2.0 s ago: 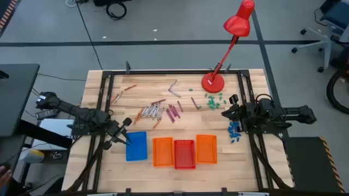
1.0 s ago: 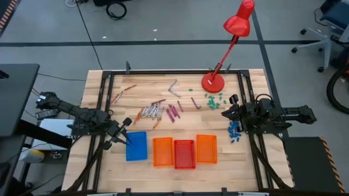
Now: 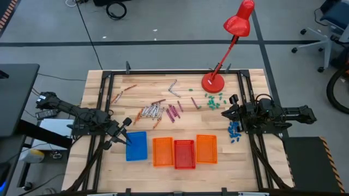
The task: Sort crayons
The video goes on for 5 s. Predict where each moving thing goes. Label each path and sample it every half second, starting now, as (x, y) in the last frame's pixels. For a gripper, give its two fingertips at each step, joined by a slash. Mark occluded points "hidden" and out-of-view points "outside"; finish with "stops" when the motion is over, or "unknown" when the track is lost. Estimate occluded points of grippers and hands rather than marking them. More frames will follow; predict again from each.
robot's left gripper: (131, 144)/(130, 146) (131, 144)/(130, 146) (131, 144)/(130, 146) (132, 138)/(131, 140) (137, 118)/(136, 121) (137, 118)/(137, 121) (137, 105)/(137, 108) (138, 91)/(139, 93) (139, 87)/(141, 88) stops
robot's right gripper: (222, 114)/(222, 113) (222, 114)/(222, 113) (222, 114)/(222, 113) (222, 114)/(222, 113) (223, 113)/(223, 112) (229, 107)/(229, 105) (227, 90)/(228, 89) (214, 88)/(214, 87) (198, 92)/(198, 91) (191, 96)/(193, 93) (189, 101)/(192, 97)

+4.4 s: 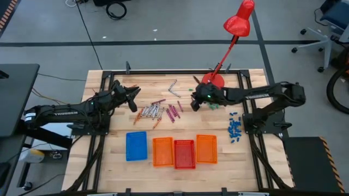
orange plastic tray: (207, 149) (207, 149) (207, 149) (207, 149) (207, 149) (207, 149) (207, 149) (207, 149) (206, 144) (206, 139) (206, 134)
robot's right gripper: (191, 95)/(192, 93) (190, 100)/(193, 97) (192, 102)/(195, 99) (194, 105)/(196, 102) (194, 104)/(194, 103) (193, 104)/(193, 103) (189, 116)/(189, 115) (200, 140)/(201, 140) (205, 152)/(207, 152) (209, 141)/(210, 141) (206, 132)/(207, 131)

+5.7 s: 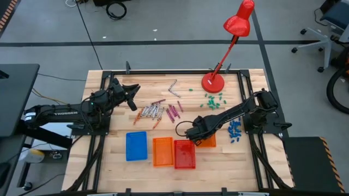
purple crayon: (180, 106) (180, 106) hidden hidden hidden (202, 93) (203, 93) (203, 93) (201, 94) (197, 96) (194, 101)
robot's right gripper: (205, 135)/(207, 133) (199, 132)/(202, 130) (182, 112)/(185, 111) (177, 108)/(179, 107) (180, 105)/(182, 103) (197, 93)/(199, 92) (203, 92)/(205, 90) (202, 96)/(204, 94) (200, 98)/(201, 97) (196, 98)/(197, 97) (193, 106)/(193, 105)

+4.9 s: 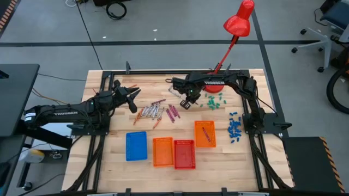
purple crayon: (194, 101) hidden hidden hidden (200, 137) stops
robot's right gripper: (193, 103)/(193, 102) (195, 116)/(196, 116) (205, 134)/(206, 133) (205, 135)/(208, 133) (186, 116)/(189, 113) (177, 113)/(179, 110) (175, 111)/(177, 109) (177, 114)/(179, 111) (179, 114)/(180, 113) (180, 114)/(180, 113) (187, 116)/(188, 116)

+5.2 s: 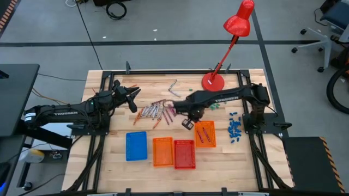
robot's right gripper: (195, 120)/(196, 119) (206, 133)/(207, 132) (206, 133)/(208, 130) (188, 114)/(190, 112) (175, 106)/(177, 104) (174, 103)/(176, 101) (173, 93)/(175, 91) (174, 96)/(176, 94) (178, 97)/(179, 96) stops

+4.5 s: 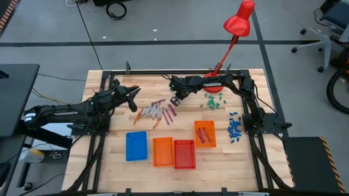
robot's right gripper: (178, 97)/(178, 97) (177, 99)/(179, 97) (180, 100)/(180, 100) (179, 101)/(180, 100) (171, 94)/(174, 92) (174, 96)/(176, 94) (176, 98)/(178, 95) (175, 99)/(177, 98) (176, 100)/(177, 100) (177, 103)/(178, 102) (178, 104)/(179, 103)

